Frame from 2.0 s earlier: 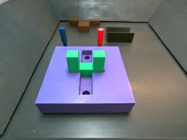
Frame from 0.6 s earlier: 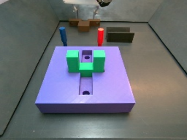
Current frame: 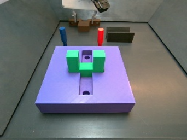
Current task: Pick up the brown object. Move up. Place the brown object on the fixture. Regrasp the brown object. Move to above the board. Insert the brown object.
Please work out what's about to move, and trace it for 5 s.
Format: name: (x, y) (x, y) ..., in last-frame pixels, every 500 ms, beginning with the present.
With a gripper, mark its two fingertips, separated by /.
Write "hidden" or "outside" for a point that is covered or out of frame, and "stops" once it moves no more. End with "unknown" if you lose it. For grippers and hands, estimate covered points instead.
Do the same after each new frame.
brown T-shaped block: (84, 24) (84, 24) (84, 24) (84, 24) (84, 24) (84, 24) (84, 24) (83, 24) (84, 18) (87, 14) (94, 12)
gripper: (92, 23)/(76, 22) (91, 27)/(75, 25) (90, 28)/(75, 27) (90, 29)/(75, 27) (87, 29)/(78, 28) (87, 28)/(80, 27) (86, 28)/(80, 28) (86, 29)/(80, 28) (86, 20)/(79, 20) (90, 18)/(83, 17) (97, 14)/(89, 13)

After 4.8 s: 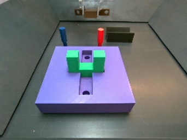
brown T-shaped block: (91, 13) (98, 11) (104, 12) (110, 13) (116, 15) (118, 19) (118, 24) (119, 29) stops
gripper: (94, 15)/(87, 15) (101, 12)/(93, 12) (109, 12)/(100, 11) (116, 13)/(106, 13) (121, 13)/(111, 13) (124, 14)/(115, 14) (125, 21)/(116, 21) (123, 27)/(115, 27) (129, 27)/(110, 27) (131, 23)/(112, 22) (132, 22)/(113, 20)

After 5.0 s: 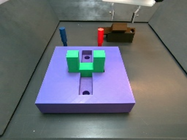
gripper: (132, 22)/(113, 20) (132, 22)/(113, 21) (130, 21)/(111, 21) (128, 23)/(110, 24) (131, 23)/(113, 25) (130, 24)/(112, 26) (129, 28)/(111, 30) (129, 29)/(112, 30) (125, 29)/(117, 29) (126, 27)/(117, 28) (124, 29)/(116, 29)

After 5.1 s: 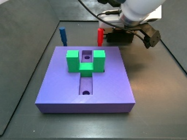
brown T-shaped block: (118, 30) (122, 9) hidden hidden hidden hidden (102, 1) (103, 5) (101, 17) (99, 29) (95, 39)
gripper: (124, 28)/(116, 29) (127, 7)/(118, 8) outside outside outside outside outside outside outside (101, 15)/(94, 9) (96, 27)/(94, 20)

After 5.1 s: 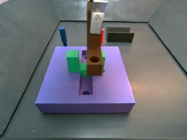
brown T-shaped block: (94, 41) (85, 40) (84, 47) (84, 56) (84, 60) (84, 63) (85, 66) (86, 67) (86, 66) (87, 67) (88, 68)
gripper: (95, 27)/(94, 20) (86, 28)/(86, 21) (85, 33)/(85, 26) (84, 42)/(85, 34) (84, 47)/(84, 39) (84, 52)/(84, 44) (86, 56)/(86, 48) (87, 55)/(86, 47) (87, 55)/(87, 47) (88, 55)/(87, 47) (89, 58)/(89, 50)

